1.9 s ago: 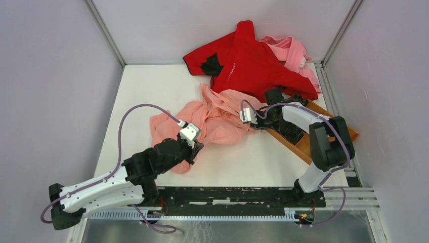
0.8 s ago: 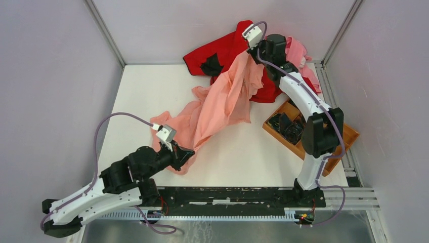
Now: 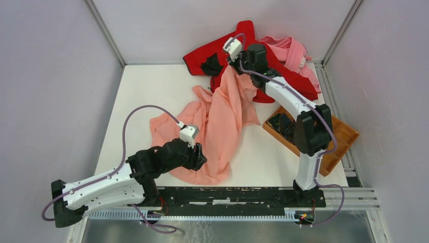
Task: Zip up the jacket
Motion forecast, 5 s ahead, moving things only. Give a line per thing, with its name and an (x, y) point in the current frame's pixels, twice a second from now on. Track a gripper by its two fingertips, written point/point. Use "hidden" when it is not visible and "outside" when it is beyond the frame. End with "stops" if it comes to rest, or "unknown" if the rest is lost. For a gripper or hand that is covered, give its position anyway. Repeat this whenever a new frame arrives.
salmon pink jacket: (210, 131) (208, 134) (208, 134) (208, 134) (208, 134) (208, 134) (210, 136) (209, 138) stops
robot's left gripper: (197, 155)/(206, 158) (202, 140)/(215, 146) (212, 124)/(224, 125) (213, 126)/(224, 127) (211, 126)/(222, 126) (218, 132)/(225, 132) (230, 125)/(235, 124) (225, 124)/(233, 124) (228, 114)/(235, 115) (240, 118)/(248, 118) (245, 118)/(251, 118)
robot's right gripper: (231, 63)/(234, 60) (230, 87)/(239, 70) (248, 123)/(256, 108) (251, 113)/(257, 105) (251, 112)/(254, 108) (255, 108)/(255, 108) (267, 106)/(267, 106) (272, 135)/(272, 135) (269, 149)/(269, 149) (264, 156)/(264, 156) (263, 158)/(263, 158)

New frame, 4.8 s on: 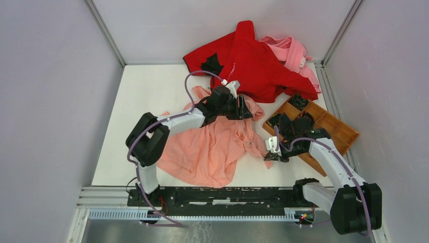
robot's left gripper: (244, 116)/(252, 116) (249, 121)/(249, 121) (243, 103)/(243, 103) (229, 101)/(229, 101) (215, 105)/(217, 105) (206, 95)/(210, 96) (191, 113)/(202, 115) (192, 121)/(200, 123) (195, 121)/(202, 123) (196, 122)/(203, 124) (198, 125)/(205, 126)
robot's right gripper: (264, 159)/(264, 159) (260, 157)/(260, 157) (248, 155)/(248, 155) (219, 155)/(219, 155) (222, 167)/(215, 154) (241, 152)/(238, 137) (243, 135)/(243, 121) (236, 128)/(238, 116) (237, 116)/(238, 110) (235, 104)/(235, 104) (239, 92)/(239, 92)

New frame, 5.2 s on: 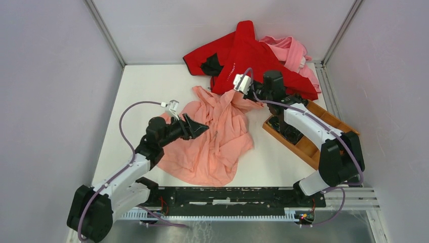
robot's left gripper: (201, 127)/(208, 127) (210, 129)/(218, 130) (212, 140)/(219, 140) (220, 152)/(225, 152) (221, 156)/(225, 156) (226, 155)/(229, 155) (223, 152)/(229, 152) (210, 129)/(223, 133) (212, 124)/(224, 130) (219, 126)/(228, 130) (228, 110)/(236, 117)
robot's right gripper: (243, 88)/(243, 88) (247, 85)/(247, 85) (255, 77)/(255, 77) (256, 76)/(256, 76) (256, 79)/(256, 79) (256, 79)/(256, 79) (257, 84)/(257, 84) (257, 87)/(257, 87) stops

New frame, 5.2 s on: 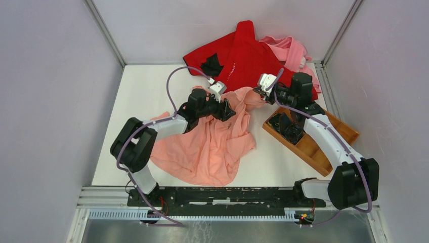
robot's left gripper: (228, 107)/(236, 113) (237, 111)/(237, 112) (243, 108)/(243, 108) (245, 100)/(245, 100) (247, 103)/(247, 103) (243, 100)/(249, 99) (224, 89)/(236, 92) (221, 139)/(228, 139) (223, 139)/(229, 138) (225, 143)/(231, 141) (229, 153)/(236, 151)
robot's right gripper: (254, 89)/(254, 89) (254, 89)/(254, 89) (259, 76)/(259, 76) (258, 72)/(258, 71) (263, 83)/(271, 73) (259, 126)/(262, 114) (258, 135)/(261, 122) (254, 143)/(255, 131) (250, 147)/(248, 134) (249, 146)/(248, 139) (254, 141)/(254, 141)

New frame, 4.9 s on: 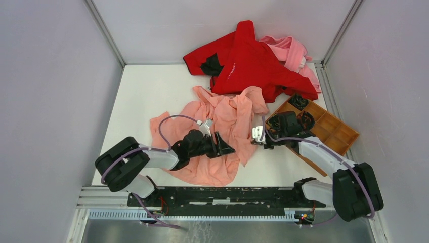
robot's left gripper: (228, 152)/(234, 150) (234, 151)/(240, 149) (230, 122)/(238, 122) (223, 103)/(234, 104) (228, 132)/(236, 133) (234, 149)/(241, 147) (242, 148)/(249, 145) (239, 148)/(247, 144) (240, 145)/(246, 142) (239, 145)/(239, 145) (235, 149)/(235, 149)
robot's right gripper: (251, 143)/(251, 143) (258, 139)/(258, 139) (267, 137)/(267, 137) (270, 137)/(271, 134) (265, 156)/(263, 147) (260, 162)/(259, 153) (261, 154)/(261, 153) (253, 152)/(253, 152) (247, 158)/(247, 158) (249, 157)/(248, 152) (255, 110)/(258, 102)

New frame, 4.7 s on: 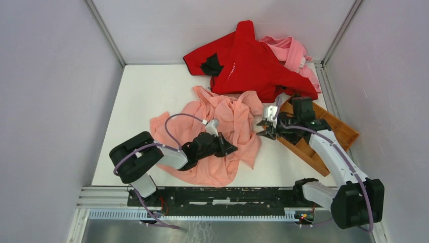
robot's left gripper: (237, 148)/(237, 148) (232, 148)/(232, 148) (232, 148)/(232, 148) (226, 141)/(226, 141) (220, 155)/(220, 155) (220, 159)/(221, 159) (212, 138)/(222, 143) (229, 113)/(238, 121) (237, 115)/(244, 119) (245, 120)/(245, 120) (246, 116)/(246, 116)
robot's right gripper: (256, 134)/(256, 126) (255, 100)/(259, 93) (254, 102)/(256, 100) (260, 85)/(260, 85) (267, 78)/(267, 78) (265, 83)/(265, 83) (263, 77)/(263, 77) (258, 72)/(258, 72) (257, 73)/(257, 73) (256, 73)/(256, 73) (259, 76)/(262, 72)

